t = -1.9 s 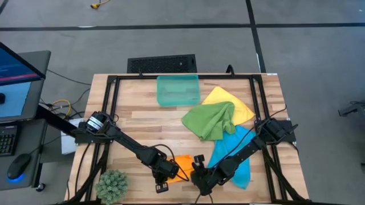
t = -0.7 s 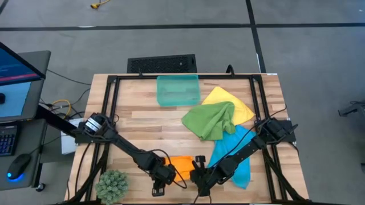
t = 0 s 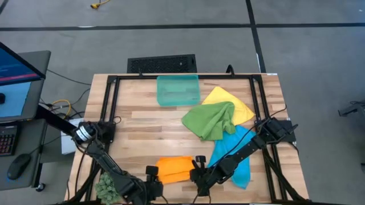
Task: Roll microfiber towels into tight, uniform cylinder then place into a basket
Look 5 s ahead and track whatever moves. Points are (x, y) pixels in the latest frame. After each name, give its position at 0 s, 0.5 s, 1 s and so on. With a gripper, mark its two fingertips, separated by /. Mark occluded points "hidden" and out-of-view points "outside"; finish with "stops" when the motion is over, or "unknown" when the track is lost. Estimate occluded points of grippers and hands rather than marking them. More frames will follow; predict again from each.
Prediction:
orange microfiber towel: (175, 170) (175, 169) (175, 169) (175, 169) (175, 169) (175, 171) (173, 176) (171, 170) (169, 169) stops
robot's left gripper: (162, 182)/(161, 189) (165, 180)/(164, 187) (166, 179)/(166, 185) (164, 174)/(164, 180) (163, 171)/(163, 177) (161, 177)/(161, 177) (161, 178)/(161, 178) (160, 173)/(160, 173) (155, 173)/(156, 173) (153, 171)/(153, 171) (153, 171)/(153, 172)
robot's right gripper: (193, 178)/(193, 177) (192, 179)/(192, 178) (192, 180)/(192, 179) (193, 180)/(193, 180) (193, 181)/(193, 180) (194, 189)/(194, 188) (193, 194)/(193, 193) (194, 181)/(194, 180) (194, 178)/(195, 175) (191, 194)/(189, 190) (183, 183)/(181, 179)

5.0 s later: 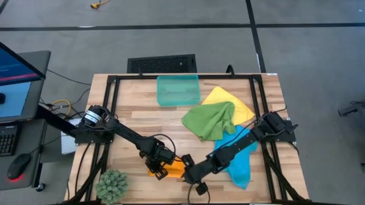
robot's left gripper: (153, 171)/(153, 172) (153, 171)/(153, 172) (153, 171)/(153, 172) (153, 171)/(154, 173) (153, 170)/(154, 175) (152, 168)/(152, 174) (154, 168)/(154, 174) (156, 171)/(156, 177) (156, 164)/(156, 170) stops
robot's right gripper: (183, 183)/(181, 179) (183, 178)/(181, 174) (183, 174)/(181, 170) (182, 172)/(181, 168) stops

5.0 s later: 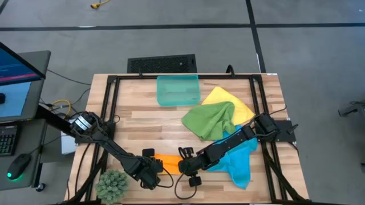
orange microfiber towel: (167, 165) (167, 165) (167, 163) (167, 163) (167, 163) (167, 163) (167, 162) (166, 162) (166, 165) (167, 172) (168, 176)
robot's left gripper: (154, 166)/(154, 172) (154, 166)/(154, 172) (154, 166)/(155, 172) (154, 166)/(155, 172) (154, 166)/(154, 173) (154, 174)/(154, 181) (158, 170)/(158, 176) (154, 163)/(154, 168) (153, 170)/(153, 170) (153, 183)/(153, 183) (154, 175)/(154, 175)
robot's right gripper: (184, 172)/(183, 168) (189, 172)/(187, 164) (182, 180)/(179, 173) (181, 171)/(179, 164) (182, 168)/(181, 165) (182, 167)/(182, 166) (182, 167)/(182, 167) (183, 169)/(182, 168) (183, 180)/(183, 179) (185, 193)/(184, 193) (185, 191)/(185, 191)

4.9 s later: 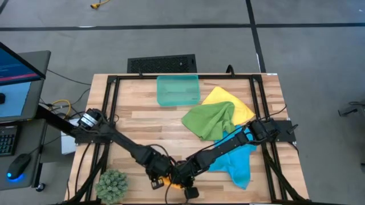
orange microfiber towel: (168, 177) (168, 174) (169, 172) (169, 170) (169, 170) (169, 170) (169, 170) (168, 168) stops
robot's right gripper: (185, 193)/(184, 193) (187, 188)/(186, 185) (188, 181)/(188, 178) (189, 178)/(189, 175) (194, 175)/(193, 169) (189, 193)/(186, 187) (183, 179)/(181, 174) (183, 171)/(182, 166) stops

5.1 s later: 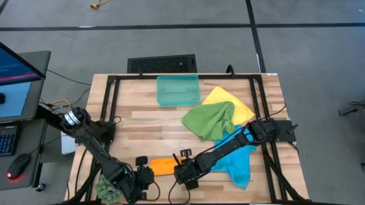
robot's left gripper: (154, 175)/(154, 181) (159, 170)/(159, 176) (158, 165)/(159, 171) (156, 167)/(157, 173) (156, 168)/(157, 173) (156, 168)/(157, 173) (156, 168)/(157, 173) (156, 168)/(157, 173) (156, 168)/(156, 174) (154, 166)/(154, 172) (153, 165)/(154, 169)
robot's right gripper: (184, 171)/(184, 167) (185, 172)/(184, 167) (185, 173)/(184, 168) (188, 173)/(186, 168) (190, 174)/(189, 169) (186, 175)/(184, 170) (185, 174)/(182, 167) (185, 170)/(183, 162) (184, 165)/(183, 164) (182, 171)/(182, 170) (183, 177)/(182, 176)

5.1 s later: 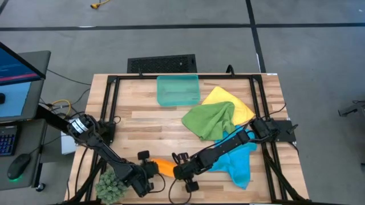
orange microfiber towel: (165, 168) (166, 174) (167, 181) (167, 179) (166, 178) stops
robot's left gripper: (153, 168)/(153, 170) (152, 181)/(152, 182) (154, 180)/(154, 181) (154, 176)/(155, 176) stops
robot's right gripper: (183, 180)/(182, 179) (183, 189)/(183, 188) (186, 192)/(186, 191) (186, 189)/(186, 189) (186, 188)/(185, 182) (196, 182)/(194, 176) (202, 178)/(200, 172) (201, 177)/(200, 171) (193, 183)/(190, 174) (185, 181)/(181, 171) (183, 183)/(179, 173)

